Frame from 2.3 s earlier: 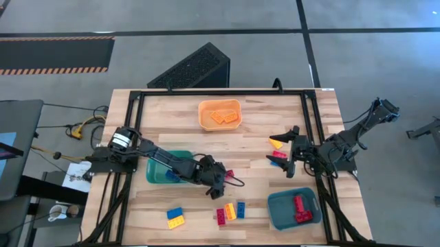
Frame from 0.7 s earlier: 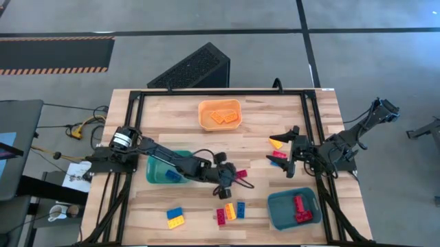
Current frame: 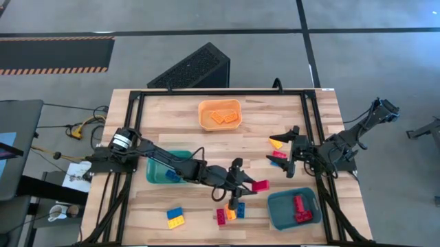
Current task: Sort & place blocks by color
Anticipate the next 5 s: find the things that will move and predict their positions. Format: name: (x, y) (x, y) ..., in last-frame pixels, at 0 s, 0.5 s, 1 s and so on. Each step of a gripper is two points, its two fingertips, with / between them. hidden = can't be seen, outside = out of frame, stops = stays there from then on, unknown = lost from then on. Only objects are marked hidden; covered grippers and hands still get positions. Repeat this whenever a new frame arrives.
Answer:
red block: (260, 186) (266, 188) (278, 202) (279, 205) (279, 208) (282, 208) (287, 204) stops
robot's left gripper: (258, 184)/(257, 190) (260, 183)/(260, 189) (278, 199)/(277, 206) (280, 196)/(280, 203) (277, 199)/(277, 207) (278, 198)/(274, 214) (255, 170)/(254, 187) (228, 153)/(229, 169) (217, 150)/(218, 164) (217, 148)/(217, 162) (217, 146)/(218, 160)

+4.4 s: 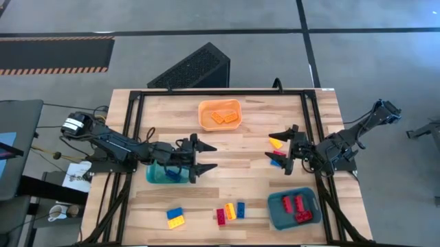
robot's right gripper: (265, 153)/(269, 135) (265, 153)/(269, 134) (266, 151)/(270, 131) (266, 149)/(269, 133) (266, 148)/(269, 132) (262, 132)/(270, 119) (271, 136)/(283, 127) (273, 139)/(286, 130) (267, 144)/(279, 134) (270, 144)/(282, 135) (270, 143)/(277, 138)

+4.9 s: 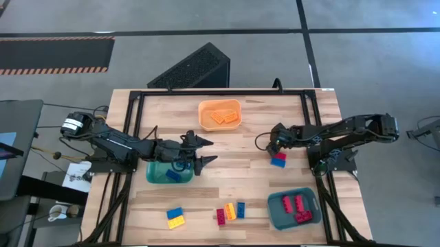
yellow block: hidden hidden (255, 120) (240, 109) (236, 111) (231, 112) stops
robot's left gripper: (214, 144)/(217, 156) (214, 144)/(218, 156) (214, 143)/(218, 156) (214, 142)/(218, 154) (214, 143)/(218, 155) (214, 143)/(218, 155) (216, 146)/(218, 158) (219, 152)/(220, 166) (219, 153)/(220, 167) (218, 153)/(219, 167) (210, 155)/(210, 170)
robot's right gripper: (270, 144)/(279, 137) (268, 138)/(272, 135) (250, 118)/(253, 115) (232, 109)/(235, 106) (225, 110)/(230, 106) (224, 112)/(229, 107) (222, 121)/(225, 116) (236, 136)/(239, 127) (243, 137)/(247, 128) (243, 138)/(247, 128) (247, 145)/(249, 134)

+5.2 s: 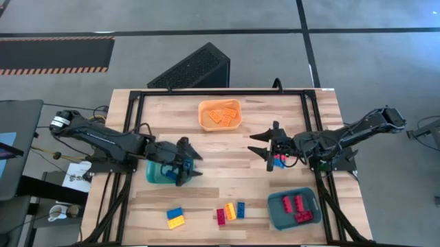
robot's left gripper: (203, 158)/(203, 173) (190, 178)/(189, 194) (199, 200)/(195, 215) (177, 196)/(172, 211) (170, 199)/(167, 214) (174, 202)/(173, 217) (171, 198)/(170, 213) (174, 200)/(173, 215) (176, 198)/(174, 213) (177, 197)/(175, 213) (177, 201)/(177, 208)

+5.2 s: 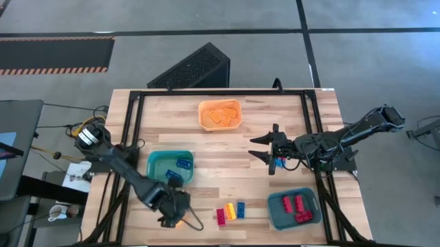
blue block: hidden (177, 174) (174, 169) (179, 167) (183, 168) stops
yellow block: (176, 222) (176, 222) (176, 222) (176, 222) (176, 222) (176, 222) hidden hidden (176, 222) (177, 222) (182, 212)
robot's left gripper: (182, 203)/(181, 208) (183, 180)/(183, 186) (175, 164)/(176, 170) (173, 165)/(175, 173) (177, 167)/(178, 181) (189, 198)/(187, 208) (179, 212)/(176, 227) (177, 208)/(175, 226) (176, 208)/(177, 226) (175, 210)/(177, 227) (178, 210)/(178, 215)

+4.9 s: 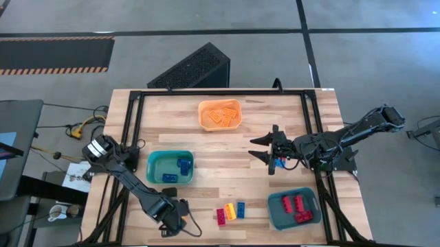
yellow block: (179, 220) (195, 177) (215, 128) (223, 120) (230, 117) stops
robot's left gripper: (175, 212)/(175, 217) (196, 176)/(196, 182) (217, 128)/(217, 134) (224, 120)/(225, 124) (223, 112)/(226, 120) (212, 107)/(215, 117) (199, 136)/(199, 145) (198, 147)/(197, 156) (197, 143)/(197, 153) (185, 136)/(185, 145) (184, 136)/(184, 145)
robot's right gripper: (248, 151)/(250, 140) (248, 149)/(250, 139) (247, 148)/(250, 138) (248, 148)/(250, 138) (248, 148)/(250, 138) (248, 148)/(251, 138) (247, 145)/(250, 136) (242, 146)/(246, 138) (238, 141)/(243, 134) (255, 149)/(258, 144) (270, 157)/(276, 152)

